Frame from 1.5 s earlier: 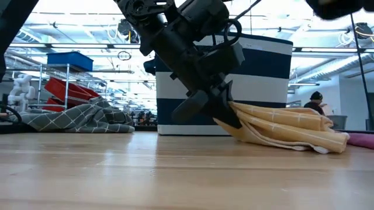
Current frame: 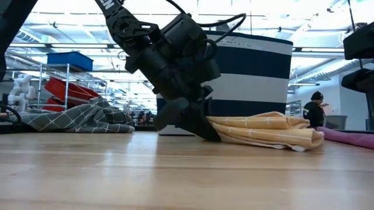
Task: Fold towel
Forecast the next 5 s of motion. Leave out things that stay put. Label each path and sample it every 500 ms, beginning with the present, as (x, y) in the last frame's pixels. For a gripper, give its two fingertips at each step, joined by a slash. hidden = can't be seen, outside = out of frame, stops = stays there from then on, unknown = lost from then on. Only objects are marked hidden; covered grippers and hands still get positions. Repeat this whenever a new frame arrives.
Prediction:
yellow checked towel: (266, 131) (281, 133) (285, 134) (285, 134) (285, 134) (285, 134) (285, 135) (285, 137) (285, 137) (273, 137) (256, 137)
magenta towel: (349, 138) (349, 138) (352, 137) (354, 122) (338, 87) (308, 72) (284, 84) (272, 108) (269, 120) (270, 122) (268, 126)
robot's left gripper: (217, 137)/(214, 142) (225, 137)/(211, 145) (230, 109)/(209, 109) (222, 95)/(203, 96) (217, 100)/(198, 102) (209, 108)/(195, 115) (209, 107)/(196, 115) (205, 110)/(192, 119) (203, 111)/(190, 120) (203, 111)/(191, 120) (202, 110)/(194, 120)
robot's right gripper: outside outside outside outside (324, 61)/(324, 61) (274, 47)/(274, 48) (252, 73)/(253, 77) (248, 56)/(248, 78) (299, 74)/(285, 97) (305, 140)/(291, 145) (269, 146)/(264, 144)

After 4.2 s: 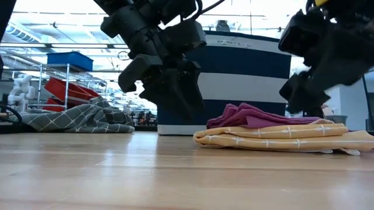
yellow checked towel: (285, 137) (265, 137) (253, 136) stops
magenta towel: (269, 120) (270, 124) (263, 125) stops
gray checked towel: (77, 118) (77, 118) (77, 118) (77, 118) (77, 118) (77, 118) (77, 118) (77, 118) (75, 120) (83, 116) (83, 93)
robot's left gripper: (203, 111)/(190, 120) (203, 110)/(192, 120) (203, 108)/(196, 119) (200, 105)/(195, 118) (203, 68)/(200, 78) (154, 49)/(146, 53) (117, 72)/(116, 76) (105, 105)/(109, 112) (94, 116)/(96, 119) (106, 109)/(106, 109) (103, 60)/(102, 60)
robot's right gripper: (306, 92)/(288, 110) (287, 147)/(279, 147) (264, 136)/(259, 134) (279, 99)/(271, 101) (301, 93)/(289, 96) (308, 91)/(294, 95) (312, 90)/(298, 94) (326, 86)/(309, 91) (317, 78)/(301, 84) stops

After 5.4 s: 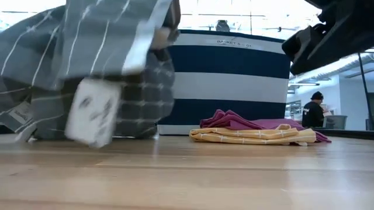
gray checked towel: (91, 73) (110, 72) (122, 71) (126, 72) (131, 74) (133, 72) (136, 70) (136, 70) (136, 71) (137, 72) (149, 75)
robot's left gripper: (116, 7)/(116, 7) outside outside outside outside outside outside outside outside outside outside
robot's right gripper: (308, 64)/(293, 72) (266, 18)/(252, 32) (240, 60)/(232, 72) (235, 44)/(228, 59) (249, 42)/(238, 60) (243, 64)/(234, 79) (252, 81)/(242, 95) (237, 50)/(228, 67) (227, 41)/(226, 43) outside outside

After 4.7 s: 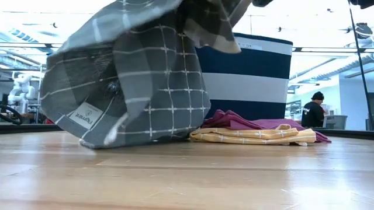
gray checked towel: (137, 72) (157, 77) (198, 88) (196, 91) (195, 92) (195, 93) (195, 93) (195, 93) (196, 92) (197, 85) (198, 80)
robot's left gripper: outside outside outside outside (194, 32)/(198, 18) (222, 29)/(240, 16) (223, 34)/(250, 22) (221, 50)/(238, 47) (231, 50)/(232, 50) (186, 12)/(186, 12) outside

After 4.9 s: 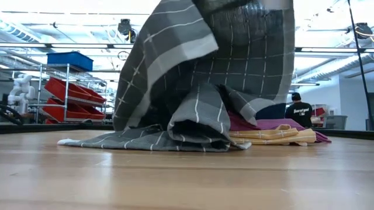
gray checked towel: (198, 80) (199, 81) (197, 83) (196, 82) (199, 83) (199, 85) (196, 86) (194, 88) (195, 88) (194, 91) (193, 95)
robot's right gripper: outside outside outside outside outside outside outside (247, 38)/(228, 45) (286, 95)/(266, 98) (262, 2)/(233, 14) (227, 80)/(220, 79)

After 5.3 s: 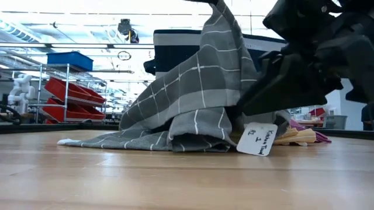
gray checked towel: (193, 98) (194, 98) (195, 98) (195, 96) (194, 92) (192, 89) stops
robot's left gripper: (215, 0)/(215, 0) (212, 5)/(212, 5) (212, 5)/(212, 5) (210, 6)/(211, 6) outside outside outside outside outside outside/(202, 1) outside/(197, 3)
robot's right gripper: (243, 111)/(238, 107) (242, 111)/(239, 107) (244, 89)/(238, 89) (242, 85)/(241, 85) (223, 33)/(223, 33) outside outside outside (199, 0)/(199, 0) outside outside

